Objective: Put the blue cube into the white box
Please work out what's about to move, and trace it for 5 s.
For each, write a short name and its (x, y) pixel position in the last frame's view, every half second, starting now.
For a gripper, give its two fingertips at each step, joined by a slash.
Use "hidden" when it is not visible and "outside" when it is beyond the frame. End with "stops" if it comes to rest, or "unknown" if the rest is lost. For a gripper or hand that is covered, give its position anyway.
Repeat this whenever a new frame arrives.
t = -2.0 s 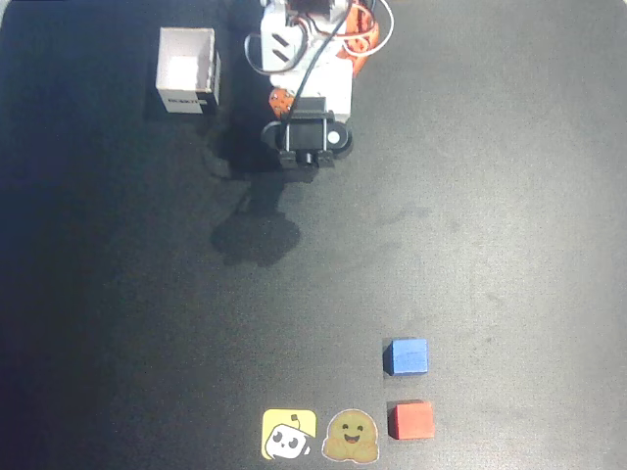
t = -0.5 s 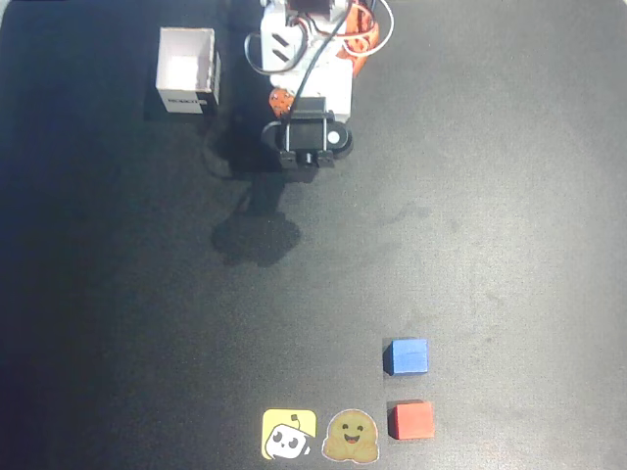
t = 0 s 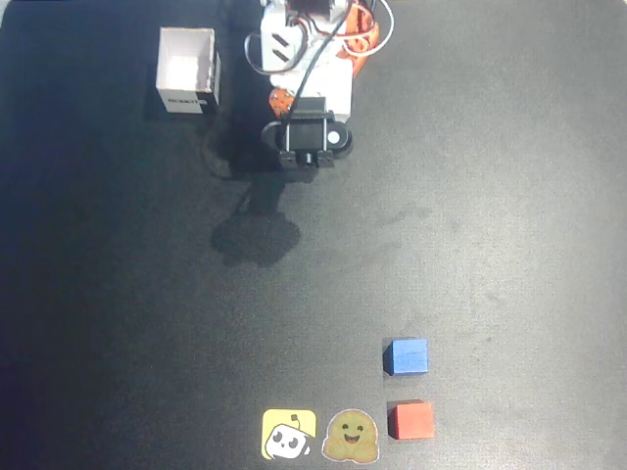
gripper: (307, 169)/(307, 169) (307, 169)/(307, 169) (308, 193)/(308, 193) (358, 255)/(358, 255) (397, 322)/(397, 321) (408, 331)/(408, 328) (422, 334)/(424, 325) (428, 350)/(433, 331) (414, 363)/(422, 331) (437, 374)/(445, 328) (434, 365)/(442, 314)

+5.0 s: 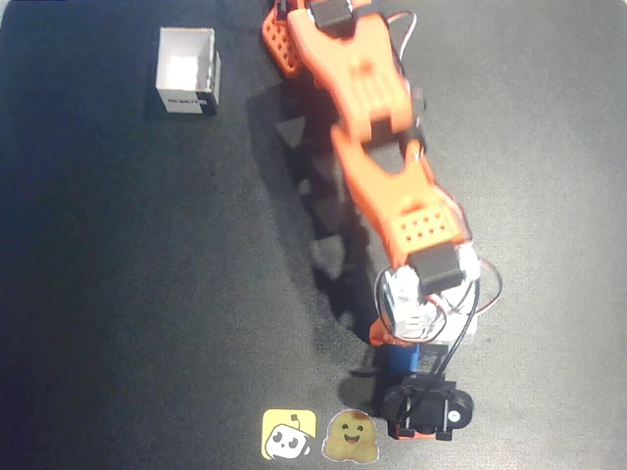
blue cube: (409, 356) (405, 356) (402, 350) (374, 311) (292, 232) (230, 135) (179, 52) (172, 25) (171, 17) (178, 37) (184, 56)
gripper: (434, 365)/(442, 314) (424, 364)/(428, 340) (436, 370)/(440, 346) (389, 334)/(391, 307) (287, 249)/(291, 223) (188, 141)/(199, 119) (173, 75)/(188, 57) (153, 24)/(175, 13) (169, 30)/(191, 21) (176, 60)/(198, 50) (182, 70)/(202, 60)

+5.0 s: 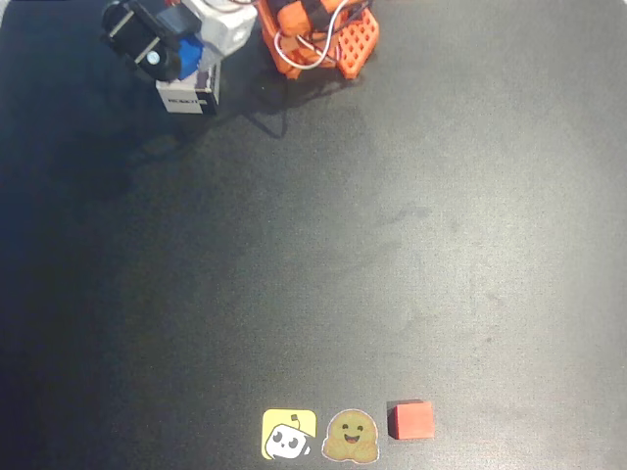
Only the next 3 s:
blue cube: (184, 56) (192, 63) hidden (194, 65) stops
gripper: (182, 70)/(202, 60) (177, 71)/(204, 58) (156, 80)/(156, 80) (238, 179)/(238, 179) (304, 175)/(305, 175) (311, 170)/(311, 170) (312, 170)/(312, 170)

